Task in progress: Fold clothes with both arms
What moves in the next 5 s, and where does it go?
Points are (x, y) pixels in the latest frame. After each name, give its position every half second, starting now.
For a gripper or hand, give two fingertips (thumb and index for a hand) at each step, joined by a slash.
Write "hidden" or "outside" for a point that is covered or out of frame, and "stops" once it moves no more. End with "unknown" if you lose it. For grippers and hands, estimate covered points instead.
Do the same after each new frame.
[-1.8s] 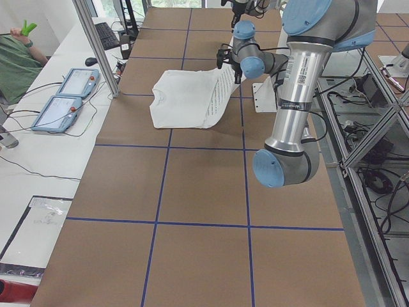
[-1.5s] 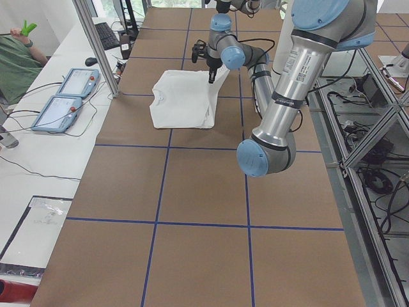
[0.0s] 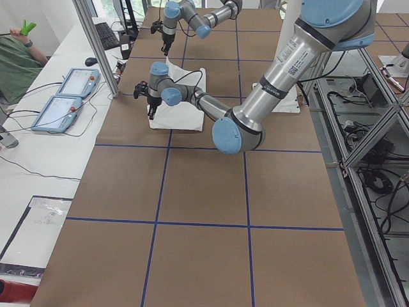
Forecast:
white T-shirt: (178, 100) (177, 100) (177, 100) (176, 100) (176, 100) (176, 100) (176, 102) (176, 110) (172, 117) (165, 122) (164, 123)
green-handled grabber stick: (20, 31) (20, 31) (20, 31) (20, 31) (20, 31) (20, 31) (20, 31) (20, 31) (25, 31) (39, 33) (51, 39)
hand on the left: outside outside outside outside outside outside outside outside outside (46, 29)/(51, 27) (54, 44)/(61, 48)
hand on the right: (20, 29)/(12, 29) (20, 29)/(12, 29) (20, 29)/(12, 29) (20, 29)/(12, 29) (20, 29)/(12, 29) (20, 29)/(12, 29) (20, 29)/(12, 29) (20, 29)/(12, 29) (25, 30)/(18, 29) (38, 30)/(33, 29) (45, 31)/(45, 34)
robot's left gripper: (152, 119)/(152, 119) (151, 120)/(152, 118) (159, 119)/(165, 108) (182, 127)/(186, 114) (194, 129)/(197, 117) (195, 128)/(197, 121) (197, 126)/(197, 125) (193, 135)/(194, 134) (158, 149)/(158, 148) (136, 145)/(137, 144) (134, 143)/(141, 132)
robot's right gripper: (166, 56)/(166, 56) (165, 57)/(165, 57) (163, 60)/(166, 52) (162, 60)/(166, 51) (163, 60)/(166, 52) (163, 60)/(166, 52) (162, 60)/(166, 52) (163, 61)/(167, 52) (167, 65)/(170, 56) (170, 71)/(175, 63) (180, 87)/(187, 80)

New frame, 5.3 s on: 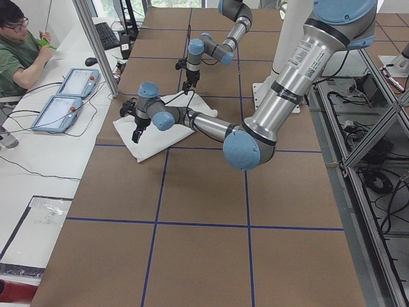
white T-shirt: (164, 123) (164, 123) (164, 123) (164, 122) (167, 117) (170, 112) (176, 110) (183, 110) (184, 110) (185, 109) (190, 106)
green-handled grabber stick: (47, 31) (51, 32) (55, 33) (55, 36) (44, 43) (33, 50) (28, 55) (27, 57) (30, 56) (34, 55) (35, 54)
hand on the left: (45, 46)/(51, 49) (49, 48)/(56, 50) (53, 49)/(60, 52) (52, 54)/(59, 57) (37, 65)/(43, 69) (22, 77)/(27, 80) (17, 81)/(21, 85) (21, 79)/(25, 83) (23, 78)/(28, 81) (26, 76)/(30, 80) (26, 76)/(31, 80)
hand on the right: (41, 32)/(47, 33) outside outside outside outside (32, 42)/(35, 46) (30, 42)/(33, 47) (27, 44)/(30, 49) (28, 44)/(31, 50) stops
robot's left gripper: (136, 143)/(144, 131) (137, 141)/(144, 129) (137, 142)/(144, 130) (138, 142)/(145, 130) (138, 141)/(145, 129) (145, 136)/(150, 123) (179, 123)/(182, 109) (214, 116)/(212, 102) (229, 116)/(224, 104) (235, 116)/(229, 106) (233, 111)/(232, 110)
robot's right gripper: (186, 95)/(194, 87) (189, 97)/(196, 90) (190, 98)/(196, 92) (192, 98)/(194, 96) (191, 94)/(191, 94) (190, 82)/(191, 82) (202, 84)/(202, 84) (214, 86)/(215, 86) stops

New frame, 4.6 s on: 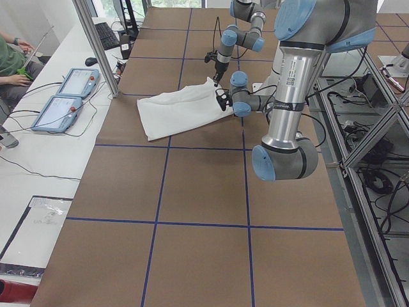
white T-shirt: (185, 109) (192, 104) (199, 99) (209, 93) (213, 91) (209, 94) (204, 96) (202, 97) stops
robot's left gripper: (235, 116)/(230, 107) (233, 110)/(233, 110) (237, 98)/(237, 98) (250, 79)/(250, 79) (238, 80)/(238, 79) (212, 86)/(212, 86) (195, 97)/(195, 96) (186, 107)/(186, 107) (183, 110)/(183, 100) (182, 113)/(184, 100) (181, 113)/(184, 100)
robot's right gripper: (216, 86)/(216, 86) (216, 86)/(216, 86) (226, 73)/(226, 73) (240, 57)/(240, 56) (231, 57)/(232, 57) (213, 62)/(213, 62) (196, 73)/(196, 72) (187, 83)/(187, 82) (183, 85)/(186, 80) (190, 92)/(194, 83) (197, 99)/(199, 89)

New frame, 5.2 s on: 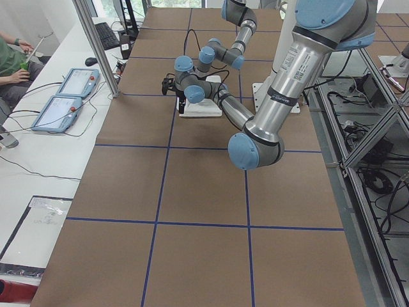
robot's left gripper: (181, 113)/(184, 100) (182, 113)/(184, 100) (184, 113)/(185, 100) (194, 115)/(195, 103) (193, 117)/(193, 106) (180, 120)/(179, 110) (160, 122)/(160, 111) (158, 117)/(162, 106) (156, 129)/(165, 117) (162, 169)/(173, 152) (174, 188)/(182, 170)
robot's right gripper: (193, 99)/(195, 89) (172, 90)/(176, 79) (160, 78)/(163, 67) (161, 70)/(162, 60) (164, 69)/(164, 60) (164, 69)/(164, 60) (165, 69)/(165, 61) (167, 62)/(166, 54) (171, 33)/(169, 27) (188, 11)/(186, 5) (207, 4)/outside

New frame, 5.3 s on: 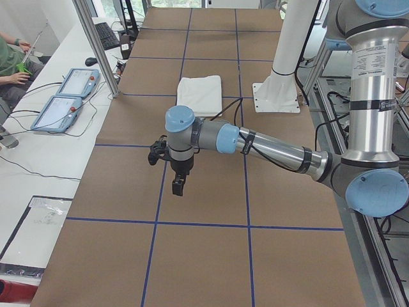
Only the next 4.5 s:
robot's left gripper: (179, 194)/(186, 175) (190, 212)/(197, 191) (200, 225)/(206, 202) (200, 227)/(206, 203) (202, 229)/(207, 206) stops

